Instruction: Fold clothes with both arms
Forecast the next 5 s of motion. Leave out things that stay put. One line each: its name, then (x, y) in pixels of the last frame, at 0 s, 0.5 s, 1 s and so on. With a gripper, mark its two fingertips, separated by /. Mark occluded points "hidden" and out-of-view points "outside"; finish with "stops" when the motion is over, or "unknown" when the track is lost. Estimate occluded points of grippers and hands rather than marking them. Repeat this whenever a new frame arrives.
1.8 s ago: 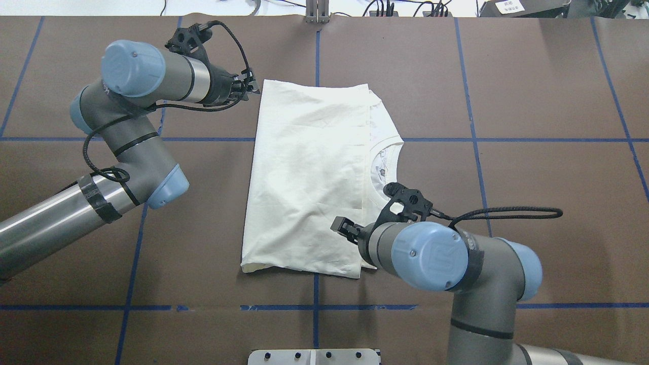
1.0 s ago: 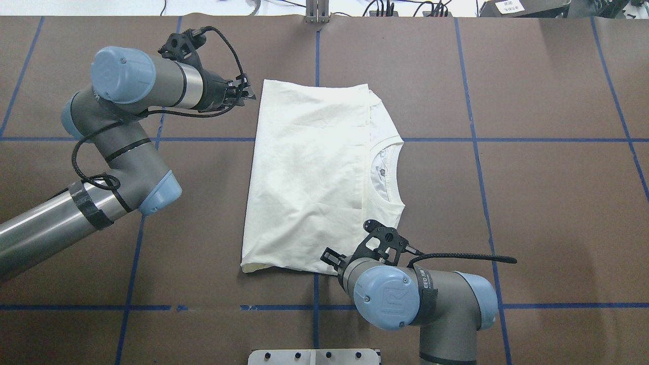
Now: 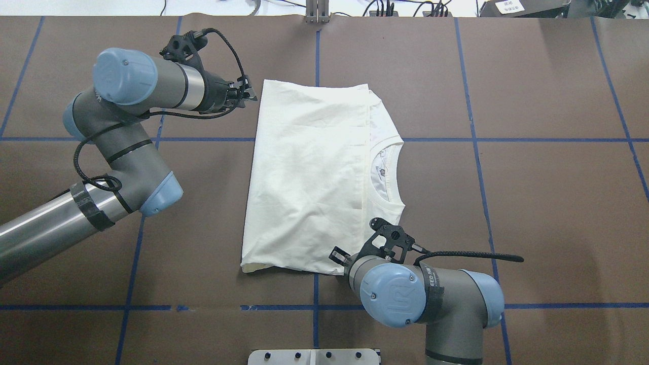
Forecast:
robot's left gripper: (245, 104)/(256, 98) (246, 105)/(257, 99) (246, 108)/(257, 103) (246, 110)/(257, 104) (246, 111)/(258, 105) (246, 111)/(258, 105) (246, 111)/(258, 106) (247, 111)/(259, 105) (247, 111)/(259, 105) (248, 112)/(260, 106) (239, 180)/(252, 171)
robot's right gripper: (350, 262)/(353, 264) (356, 260)/(357, 261) (371, 254)/(372, 255) (378, 263)/(384, 267) (374, 258)/(392, 268) (373, 250)/(395, 262) (373, 251)/(396, 264) (376, 254)/(394, 264) (383, 260)/(384, 260) (378, 260)/(378, 261) (376, 261)/(377, 261)

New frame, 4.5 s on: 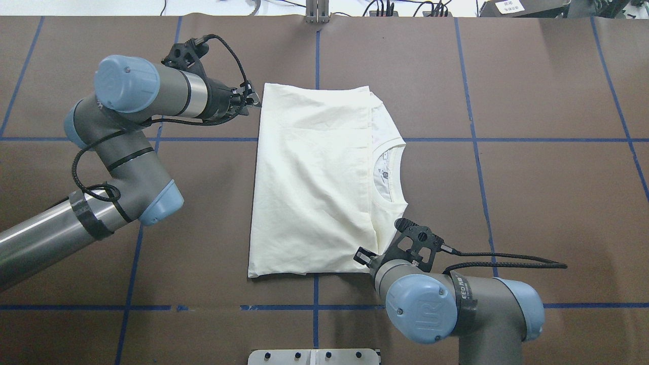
robot's left gripper: (249, 114)/(260, 107) (238, 185)/(251, 176) (240, 257)/(256, 247) (247, 273)/(263, 264) (244, 274)/(259, 265) (250, 271)/(252, 270) (250, 271)/(250, 271) (250, 269)/(250, 269) (249, 264)/(249, 264) (254, 190)/(254, 189) (253, 142)/(253, 142)
robot's right gripper: (377, 260)/(378, 261) (376, 261)/(377, 261) (376, 261)/(377, 261) (376, 261)/(377, 261) (376, 261)/(377, 261) (377, 261)/(377, 261) (376, 261)/(377, 262) (379, 263)/(380, 263) (385, 262)/(386, 262) (387, 200)/(388, 201) (390, 159)/(391, 160)

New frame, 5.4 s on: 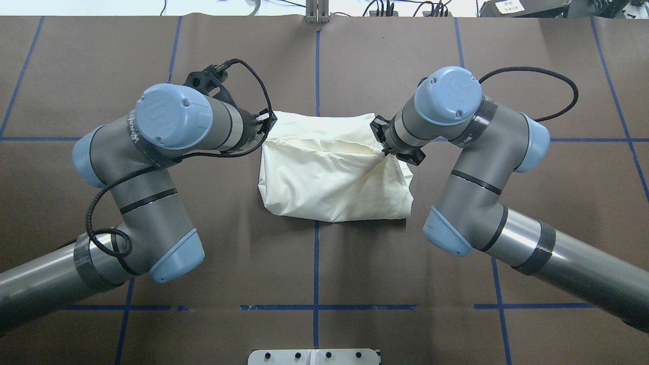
white T-shirt: (336, 167) (335, 162) (334, 156) stops
robot's left gripper: (262, 135)/(263, 135) (267, 126)/(268, 126) (263, 118)/(263, 118) (263, 114)/(263, 113) (242, 91)/(249, 87) (251, 121)/(251, 121) (271, 163)/(272, 163) (268, 201)/(269, 201) (266, 210)/(266, 210) (281, 181)/(281, 180) (286, 180)/(286, 180)
robot's right gripper: (386, 151)/(386, 152) (387, 147)/(387, 148) (383, 136)/(384, 137) (383, 133)/(383, 133) stops

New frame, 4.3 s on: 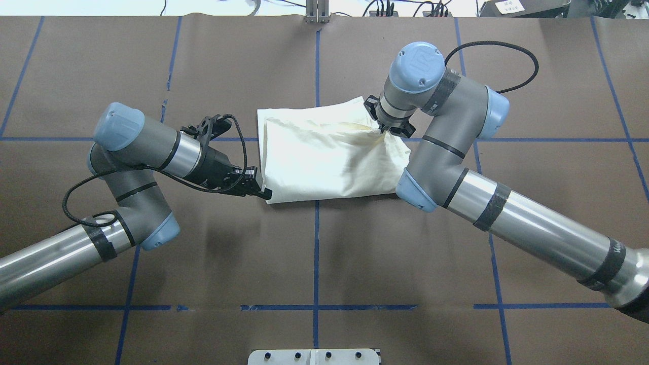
robot's left gripper: (272, 196)/(272, 196) (285, 176)/(285, 175) (284, 185)/(284, 185) (278, 188)/(278, 188) (269, 183)/(269, 183) (240, 158)/(241, 158) (191, 135)/(191, 135) (93, 110)/(93, 110) outside outside outside
robot's right gripper: (382, 129)/(383, 130) (384, 128)/(384, 129) (385, 127)/(385, 127) (385, 124)/(386, 125) (385, 122)/(386, 122) (385, 113)/(400, 123) (442, 105)/(475, 122) (569, 104)/(607, 112) outside outside outside

